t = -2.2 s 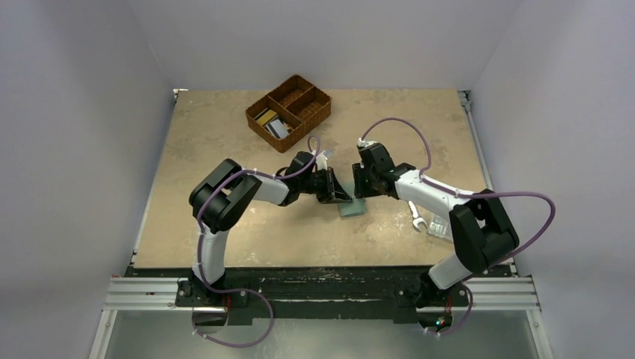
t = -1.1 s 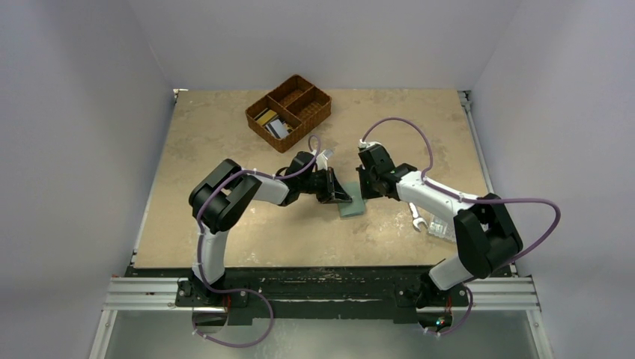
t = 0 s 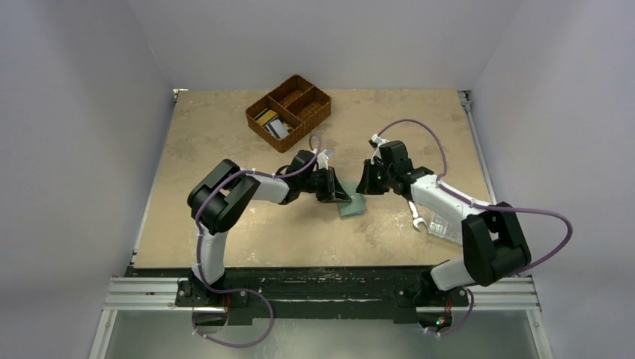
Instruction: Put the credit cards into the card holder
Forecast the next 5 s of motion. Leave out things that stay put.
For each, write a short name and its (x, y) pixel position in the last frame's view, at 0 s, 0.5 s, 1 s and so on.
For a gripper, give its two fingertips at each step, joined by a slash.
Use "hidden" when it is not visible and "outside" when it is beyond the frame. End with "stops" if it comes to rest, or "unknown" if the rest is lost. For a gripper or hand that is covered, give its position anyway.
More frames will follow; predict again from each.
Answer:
robot's left gripper: (349, 199)/(350, 199) (349, 185)/(350, 185) stops

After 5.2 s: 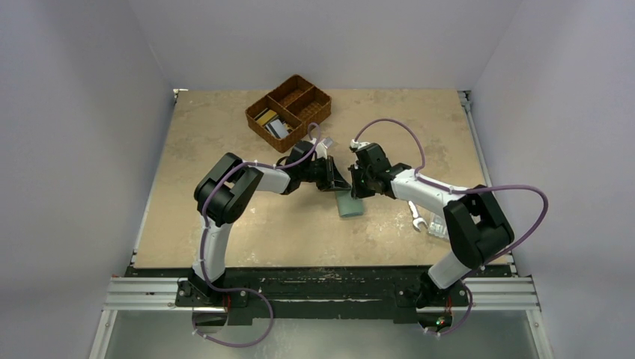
green card holder: (349, 200) (346, 201) (344, 204) (342, 207) (341, 211) (341, 213) (342, 214) (344, 217) stops
robot's left gripper: (349, 188)/(350, 188) (349, 189)/(350, 188) (349, 190)/(349, 189) (348, 190)/(349, 190) (343, 191)/(344, 190) (332, 192)/(333, 192) (323, 193)/(324, 193) (318, 196)/(322, 195) (316, 206)/(326, 204) (307, 212)/(318, 211) (304, 212)/(315, 211)
robot's right gripper: (352, 195)/(352, 195) (348, 197)/(348, 197) (346, 198)/(346, 198) (342, 200)/(342, 200) (337, 209)/(337, 209) (341, 211)/(341, 211) (336, 213)/(336, 213) (334, 211)/(338, 218) (342, 208)/(365, 211) (342, 225)/(369, 222) (331, 218)/(355, 217)

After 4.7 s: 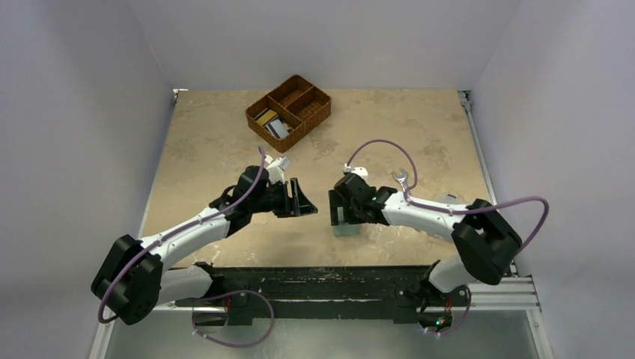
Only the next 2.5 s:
green card holder: (346, 219) (343, 220) (382, 142) (437, 123) stops
robot's left gripper: (305, 210)/(316, 209) (302, 212)/(314, 212) (299, 215)/(311, 215) (300, 219)/(311, 219) (299, 198)/(311, 200) (264, 124)/(284, 133)
robot's right gripper: (335, 219)/(362, 216) (332, 217)/(355, 216) (374, 136)/(392, 143) (433, 115)/(450, 127) (431, 104)/(456, 115) (440, 126)/(473, 131)

